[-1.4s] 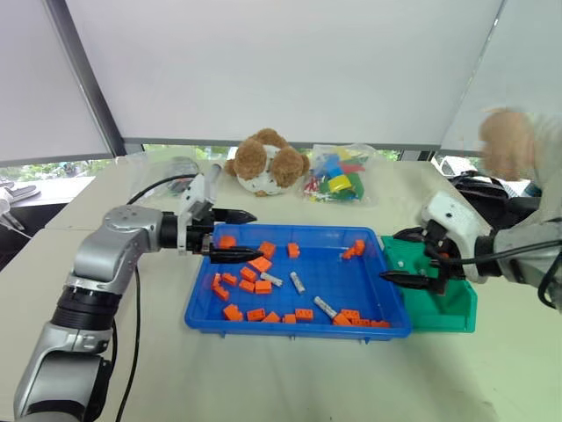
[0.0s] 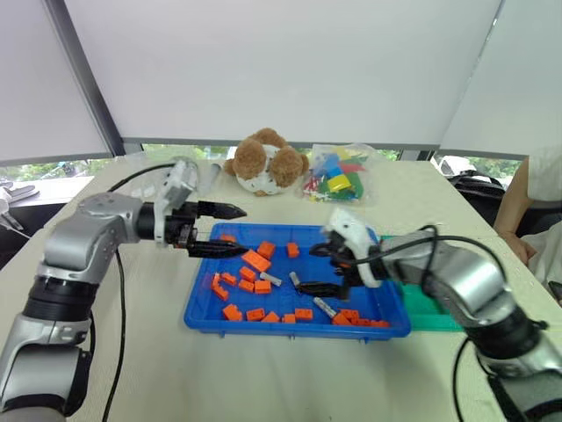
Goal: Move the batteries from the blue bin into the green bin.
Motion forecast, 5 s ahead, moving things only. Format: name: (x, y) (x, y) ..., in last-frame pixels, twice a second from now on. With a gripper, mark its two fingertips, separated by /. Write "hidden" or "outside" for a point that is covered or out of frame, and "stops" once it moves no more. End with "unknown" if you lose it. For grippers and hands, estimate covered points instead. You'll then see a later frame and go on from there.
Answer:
grey battery: (270, 279) (270, 279) (270, 278) (292, 249) (409, 254) (427, 287) hidden (425, 295) stops
grey battery: (296, 282) (296, 282) (296, 282) (296, 282) (296, 282) (296, 282) (296, 282) (296, 282) (361, 268) (426, 268) hidden
left gripper: (247, 214)/(249, 250) (246, 209)/(247, 245) (247, 211)/(250, 248) (250, 211)/(253, 248) (257, 213)/(259, 250) (259, 216)/(261, 253) (256, 215)/(257, 252) (255, 215)/(256, 252) (257, 216)/(259, 254) (260, 218)/(262, 255) (262, 217)/(264, 254)
right gripper: (308, 251)/(294, 288) (283, 264)/(271, 293) (273, 271)/(267, 286) (294, 245)/(290, 254) (411, 252)/(407, 260) (411, 226)/(390, 249) (326, 244)/(305, 281) (298, 272)/(286, 287) (359, 262)/(353, 270) (422, 242)/(417, 259) (376, 250)/(356, 275)

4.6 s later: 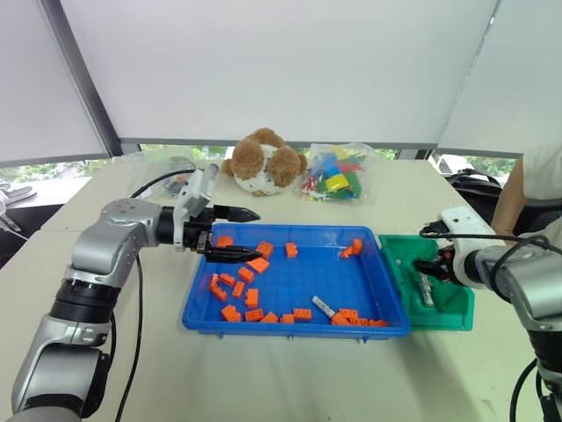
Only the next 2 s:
grey battery: (324, 307) (324, 307) (324, 307) (362, 288) (410, 264)
right gripper: (422, 236)/(413, 263) (364, 253)/(342, 278) (322, 285)/(311, 316) (356, 271)/(348, 291) (399, 253)/(392, 260)

